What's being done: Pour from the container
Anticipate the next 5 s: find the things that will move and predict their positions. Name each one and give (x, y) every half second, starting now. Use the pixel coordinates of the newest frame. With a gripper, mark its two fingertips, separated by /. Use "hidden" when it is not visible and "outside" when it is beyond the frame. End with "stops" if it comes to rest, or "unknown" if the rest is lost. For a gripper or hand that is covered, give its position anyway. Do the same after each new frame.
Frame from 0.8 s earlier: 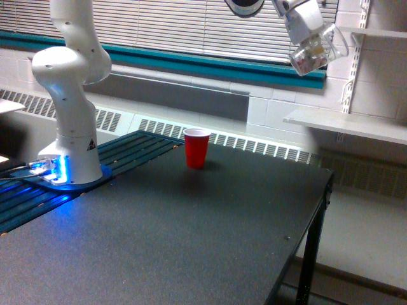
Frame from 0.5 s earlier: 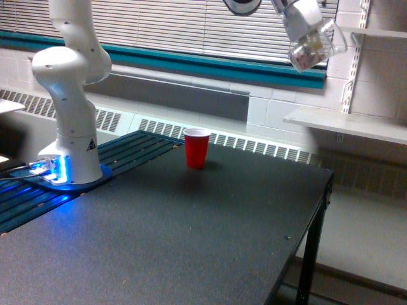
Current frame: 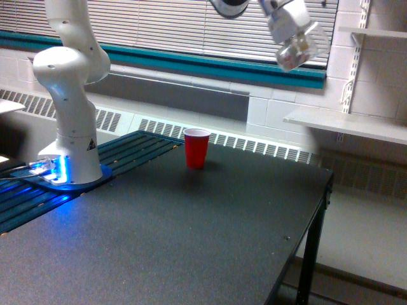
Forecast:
clear plastic cup: (303, 46) (280, 54) (257, 62) (234, 77) (219, 84) (205, 92) (192, 98) (182, 105) (180, 111) (179, 116) (180, 118)
gripper: (300, 52)/(299, 52) (278, 64)/(277, 64) (256, 64)/(254, 65) (233, 81)/(231, 82) (219, 88)/(218, 88) (205, 96)/(204, 96) (189, 103)/(188, 103) (181, 107)/(180, 107) (179, 113)/(178, 112) (179, 118)/(178, 118) (182, 119)/(181, 119)

